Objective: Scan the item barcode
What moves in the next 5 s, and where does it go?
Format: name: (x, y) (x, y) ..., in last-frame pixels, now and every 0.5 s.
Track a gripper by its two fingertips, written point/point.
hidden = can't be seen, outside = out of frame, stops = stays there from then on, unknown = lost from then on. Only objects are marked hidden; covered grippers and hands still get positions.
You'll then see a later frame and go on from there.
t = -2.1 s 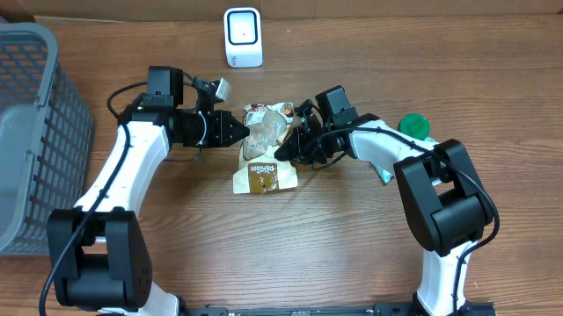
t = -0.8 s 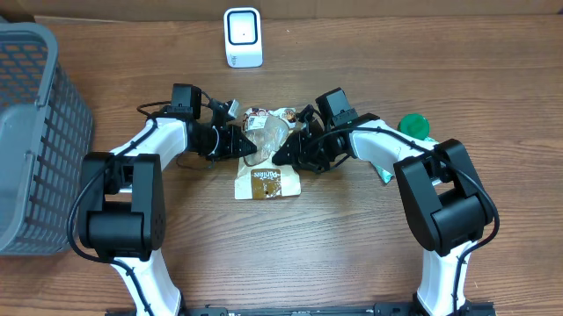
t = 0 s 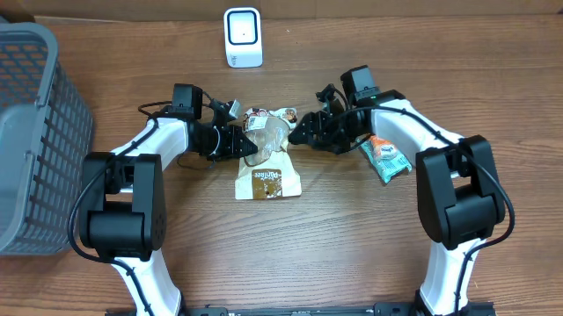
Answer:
beige and brown snack pouch with clear window: (267, 154) (267, 154) (264, 153) (269, 158) (286, 146) (301, 136) (307, 136) (314, 118) (324, 89) hidden (287, 12)
robot's left gripper: (256, 149)/(256, 149) (256, 149)/(256, 149) (255, 149)/(255, 149) (226, 128)/(227, 128) (157, 120)/(162, 118) (126, 131)/(146, 125) (110, 136)/(152, 123) stops
robot's right gripper: (289, 140)/(308, 145) (265, 150)/(281, 156) (266, 152)/(271, 154) (269, 159)/(269, 159) (288, 141)/(288, 141) (309, 139)/(309, 139) (310, 139)/(310, 139) (311, 139)/(311, 139) (333, 31)/(333, 31) outside (282, 23)/(282, 23)

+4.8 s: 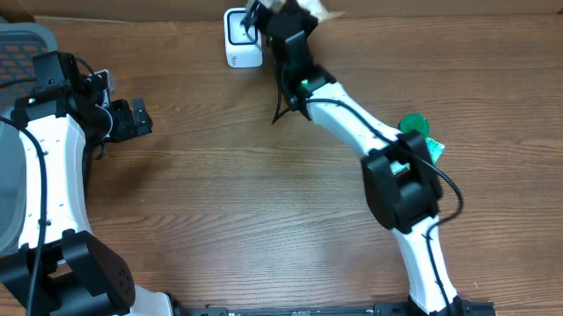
beige and brown snack pouch with clear window: (295, 5) (274, 22) (268, 25) (266, 26) (281, 25) (359, 88) (378, 134) (392, 144) (396, 153) stops
robot's right gripper: (289, 7)/(289, 7) (279, 25)/(279, 25) (274, 27)/(274, 27) (267, 30)/(267, 30) (281, 33)/(281, 33) (356, 92)/(356, 92) (374, 129)/(374, 129) (386, 140)/(386, 140) (388, 142)/(415, 141) (389, 101)/(436, 101) (412, 137)/(467, 138)

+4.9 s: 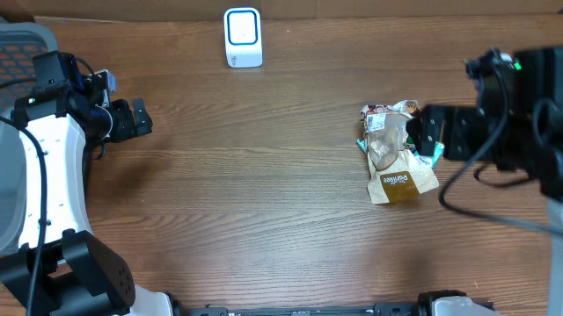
robot's left gripper: (110, 135)/(151, 122) (110, 135)/(151, 122) (110, 135)/(151, 122) (110, 135)/(151, 122) (110, 135)/(151, 122) (110, 135)/(151, 122) (110, 135)/(151, 122) (110, 135)/(151, 122) (107, 120)/(154, 110) (83, 118)/(143, 113) (132, 168)/(185, 173)
robot's right gripper: (410, 130)/(465, 131) (414, 140)/(469, 141) (415, 106)/(471, 106) (406, 135)/(458, 125) (383, 180)/(427, 165) (377, 187)/(419, 174) stops

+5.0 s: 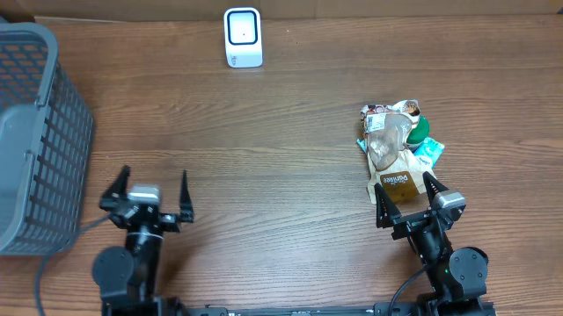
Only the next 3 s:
robot's left gripper: (132, 168)/(185, 173) (144, 181)/(193, 187) stops

